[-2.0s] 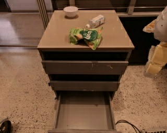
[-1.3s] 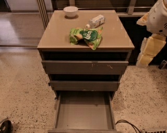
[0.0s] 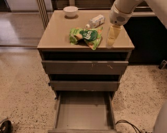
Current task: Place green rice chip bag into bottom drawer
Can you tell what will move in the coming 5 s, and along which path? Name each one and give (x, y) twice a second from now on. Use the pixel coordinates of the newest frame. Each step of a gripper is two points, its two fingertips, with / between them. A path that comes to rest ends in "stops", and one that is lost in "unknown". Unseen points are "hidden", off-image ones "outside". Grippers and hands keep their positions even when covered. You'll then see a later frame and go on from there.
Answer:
robot gripper with yellow fingers: (109, 47)/(111, 16) (109, 47)/(111, 16) (105, 44)/(108, 16) (97, 40)/(100, 14) (88, 38)/(92, 14) (83, 40)/(87, 16) (81, 42)/(84, 18) (82, 46)/(85, 23) (82, 51)/(86, 28) (82, 49)/(85, 31) (82, 47)/(83, 36)

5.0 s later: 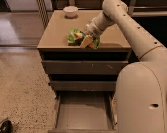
green rice chip bag: (84, 38) (83, 36) (82, 35) (84, 37) (84, 37) (85, 39) (87, 43) (87, 43) (88, 45) (90, 54) (96, 76)
robot gripper with yellow fingers: (82, 47)/(83, 36) (83, 43)/(83, 34) (84, 39)/(84, 32) (86, 42)/(86, 33) (86, 42)/(86, 34) (87, 44)/(87, 35) (89, 48)/(90, 39) (89, 48)/(90, 39) (90, 50)/(90, 40) (92, 59)/(92, 49) (97, 81)/(98, 70)

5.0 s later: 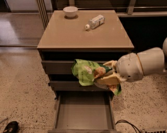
green rice chip bag: (96, 76) (95, 99) (94, 106) (89, 103) (86, 106) (85, 110) (86, 113) (85, 113) (83, 111) stops
robot gripper with yellow fingers: (97, 81)/(98, 70) (96, 104)/(97, 93) (94, 110)/(95, 99) (90, 108)/(91, 98) (87, 111)/(88, 101) (86, 115)/(87, 105) (86, 118)/(87, 109) (86, 117)/(86, 109) (83, 115)/(84, 108) (83, 115)/(84, 109) (83, 115)/(84, 109)

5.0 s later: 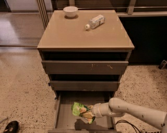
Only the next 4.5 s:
green rice chip bag: (83, 112) (83, 113) (82, 114) (83, 114) (83, 114) (83, 115) (83, 115) (83, 115) (83, 116) (82, 117)
robot gripper with yellow fingers: (83, 115)/(84, 109) (83, 116)/(84, 110) (82, 117)/(83, 111) (82, 117)/(84, 112) (83, 117)/(84, 112) (83, 117)/(84, 113) (83, 117)/(84, 113) (83, 118)/(84, 113) (82, 119)/(84, 113) (81, 120)/(84, 112)

